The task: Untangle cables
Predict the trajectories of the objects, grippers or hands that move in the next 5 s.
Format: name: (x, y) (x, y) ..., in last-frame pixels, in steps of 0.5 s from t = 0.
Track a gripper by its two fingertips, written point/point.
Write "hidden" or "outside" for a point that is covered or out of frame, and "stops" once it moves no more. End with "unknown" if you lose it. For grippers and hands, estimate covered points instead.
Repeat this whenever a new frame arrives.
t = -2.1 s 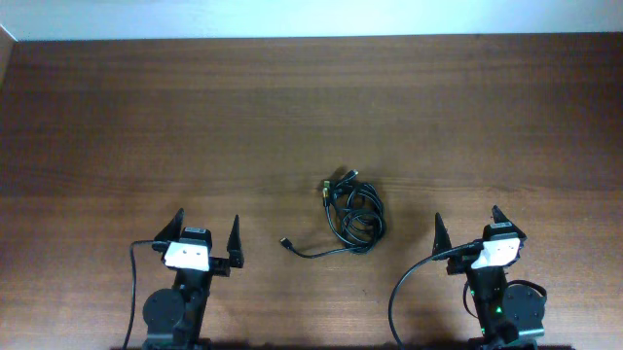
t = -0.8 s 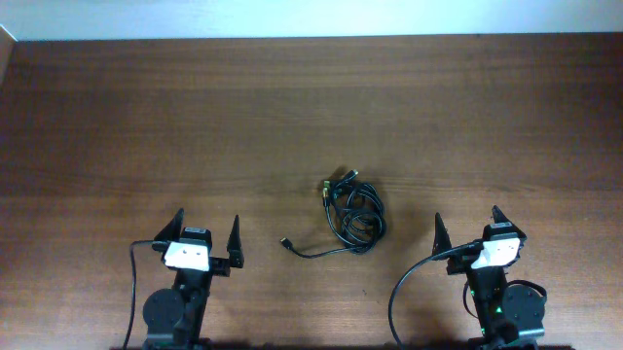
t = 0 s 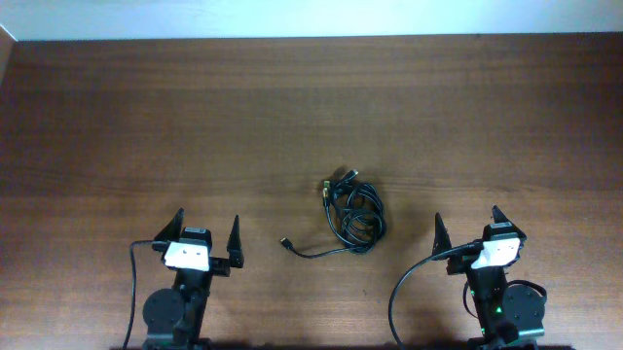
robot's left gripper: (185, 210)/(236, 216) (185, 210)/(236, 216) (187, 210)/(238, 217) (199, 206)/(247, 216) (241, 191)/(281, 212) (284, 184)/(321, 211) (292, 196)/(328, 222) (291, 205)/(328, 226) (292, 216)/(329, 234) (305, 214)/(343, 229) (312, 217)/(352, 225)

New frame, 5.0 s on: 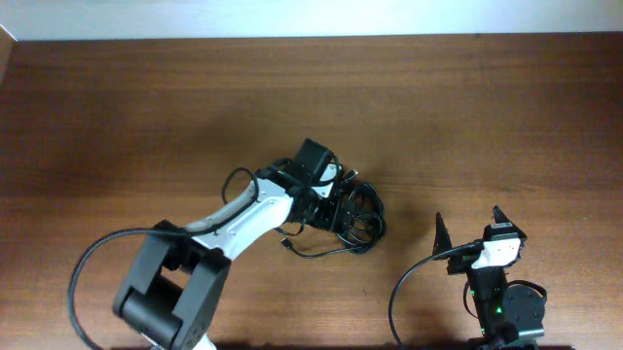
tangled black cable bundle: (352, 216) (352, 216) (354, 217) (356, 219) (355, 217) (335, 222) (327, 223) (325, 221) (334, 213) (344, 224) (366, 240)
robot's left gripper: (312, 217)/(352, 225) (327, 219)/(367, 229) (341, 225)/(359, 230) (349, 228)/(350, 228) (347, 218)/(347, 219) (319, 221)/(319, 222) (307, 225)/(307, 226) (303, 228)/(304, 229) (310, 224)/(311, 226) (320, 223)/(320, 224) (351, 242)/(352, 243)
robot's right gripper: (440, 214)/(492, 208) (440, 214)/(492, 208) (440, 214)/(492, 208) (440, 214)/(492, 208) (440, 214)/(492, 208) (440, 214)/(492, 208) (426, 218)/(474, 204) (428, 235)/(475, 221) (402, 243)/(439, 218) (389, 281)/(410, 230) (389, 281)/(410, 225)

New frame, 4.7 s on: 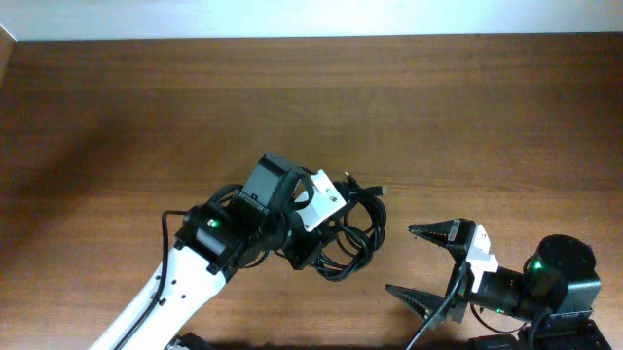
tangled black cable bundle: (350, 228) (377, 247) (383, 244) (396, 248) (400, 252) (396, 247) (392, 235) (387, 225) (356, 197) (343, 192) (367, 224)
robot's left gripper: (333, 235)/(333, 236) (360, 250)/(360, 251) (366, 247)/(366, 248) (383, 251)/(383, 252) (392, 251)/(393, 252) (388, 245)/(389, 247) (385, 239)/(386, 240) (369, 220)/(370, 220) (350, 204)/(350, 205) (329, 190)/(330, 190) (358, 220)/(358, 222)
robot's right gripper: (388, 284)/(409, 230) (388, 274)/(408, 222) (387, 266)/(406, 220) (389, 263)/(404, 222) (393, 253)/(401, 232) (394, 246)/(396, 239) (394, 244)/(394, 243) (394, 243)/(394, 243) (392, 249)/(392, 248) (388, 270)/(392, 246) (387, 263)/(404, 222)

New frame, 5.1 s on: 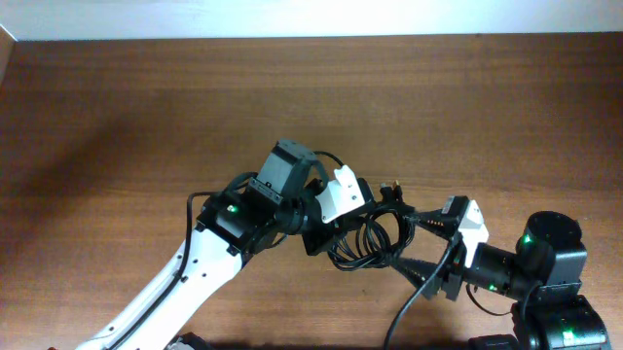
tangled black cable bundle: (371, 229) (369, 231) (367, 228) (362, 220) (359, 215) (367, 219) (375, 225) (376, 228) stops
robot's left gripper: (358, 223)/(358, 224) (356, 226)/(357, 227) (354, 224)/(355, 225) (344, 210)/(345, 212) (344, 210)/(345, 211) (351, 206)/(351, 207) (362, 221)/(363, 222) (358, 218)/(359, 219) (364, 224)/(365, 225) stops
robot's right gripper: (389, 256)/(408, 217) (395, 239)/(421, 208) (395, 243)/(422, 215) (395, 243)/(422, 216) (395, 243)/(422, 216) (396, 235)/(426, 214) (394, 229)/(422, 207) (393, 228)/(420, 206) (391, 224)/(417, 202) (389, 225)/(413, 201) (388, 228)/(410, 201)

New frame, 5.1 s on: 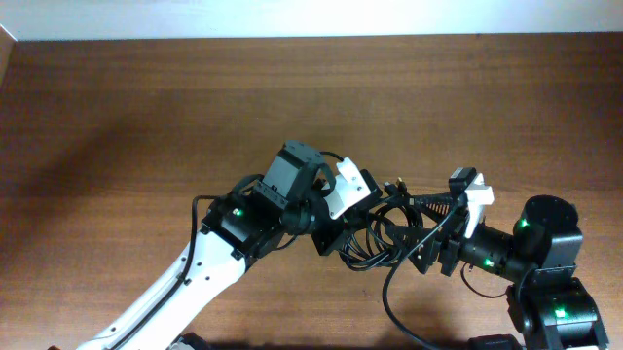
tangled black cable bundle: (381, 228) (399, 235) (395, 232) (383, 226) (382, 223) (382, 222) (384, 224) (385, 227) (381, 227) (368, 224) (354, 221)
robot's left gripper: (367, 221)/(367, 222) (390, 231)/(390, 232) (386, 227)/(387, 229) (370, 220)/(371, 221) (367, 217)/(367, 218) (375, 220)/(375, 221) (378, 216)/(379, 217) (385, 219)/(386, 220) (377, 222)/(378, 223) (342, 213)/(343, 214) (339, 211)/(340, 212)
robot's right gripper: (388, 228)/(410, 201) (388, 227)/(411, 201) (389, 226)/(412, 200) (390, 220)/(415, 194) (386, 231)/(407, 202) (383, 251)/(398, 218) (383, 256)/(396, 222) (369, 251)/(380, 226) (374, 234)/(376, 231) (375, 231)/(375, 229) (378, 225)/(378, 225)

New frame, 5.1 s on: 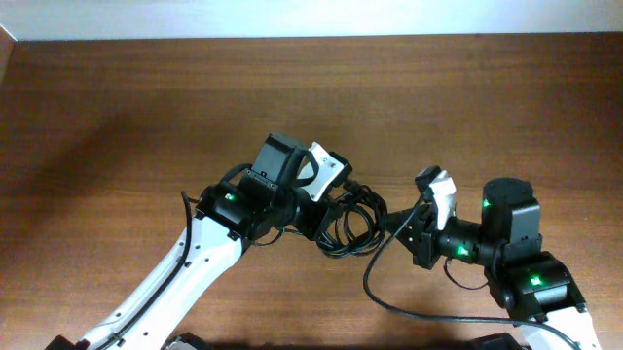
tangled black cable bundle: (351, 221) (350, 207) (356, 204) (355, 210) (347, 209) (340, 200) (333, 192) (338, 189) (361, 196) (369, 197) (368, 197)
robot's left gripper: (339, 211)/(339, 211) (336, 204)/(337, 205) (351, 195)/(352, 196) (338, 201)/(339, 202) (333, 205)/(334, 206) (295, 180)/(296, 181) (305, 177)/(306, 178) (319, 176)/(320, 177) (348, 190)/(349, 191) (343, 190)/(366, 213) (351, 217)/(351, 217)
robot's right gripper: (382, 220)/(382, 220) (408, 216)/(408, 216) (411, 219)/(411, 219) (395, 216)/(416, 212) (377, 205)/(397, 195) (370, 204)/(385, 188) (366, 219)/(373, 195) (366, 224)/(372, 200) (365, 215)/(368, 203) (366, 211)/(366, 210) (365, 211)/(366, 210)

